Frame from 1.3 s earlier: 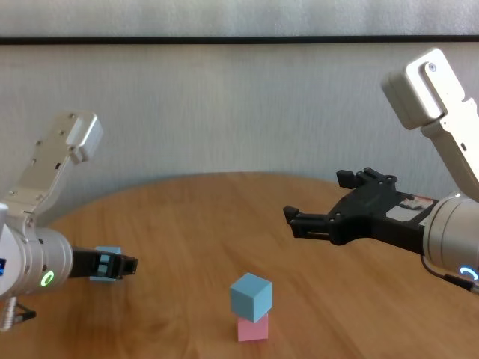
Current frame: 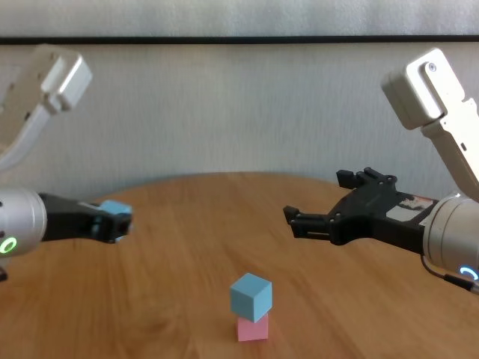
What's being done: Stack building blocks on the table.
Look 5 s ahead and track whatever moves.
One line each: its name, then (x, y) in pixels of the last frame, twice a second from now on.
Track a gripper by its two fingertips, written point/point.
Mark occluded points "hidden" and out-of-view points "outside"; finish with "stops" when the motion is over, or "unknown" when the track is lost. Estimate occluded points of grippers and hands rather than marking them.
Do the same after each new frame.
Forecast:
light blue cube: (113, 220) (160, 224) (207, 227) (233, 241) (245, 262) (241, 266) (250, 271) (250, 270) (250, 270) stops
robot's left gripper: (119, 211)/(140, 217) (172, 194)/(193, 202) (208, 206)/(229, 215) (236, 224)/(257, 234) (242, 242)/(262, 254) (241, 249)/(261, 262) (247, 253)/(268, 265) (249, 254)/(269, 267) (250, 252)/(269, 266) stops

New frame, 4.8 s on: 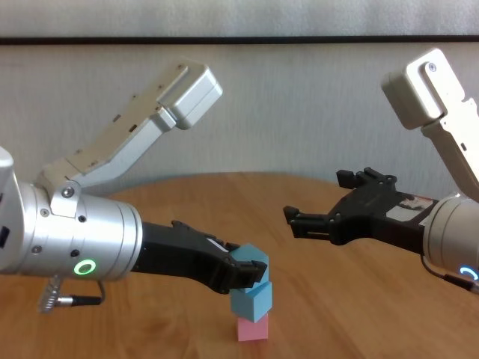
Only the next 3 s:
robot's left gripper: (249, 250)/(268, 263) (247, 248)/(271, 265) (241, 237)/(280, 263) (220, 201)/(273, 221) (160, 192)/(216, 202) (119, 201)/(177, 214) (118, 197)/(176, 211)

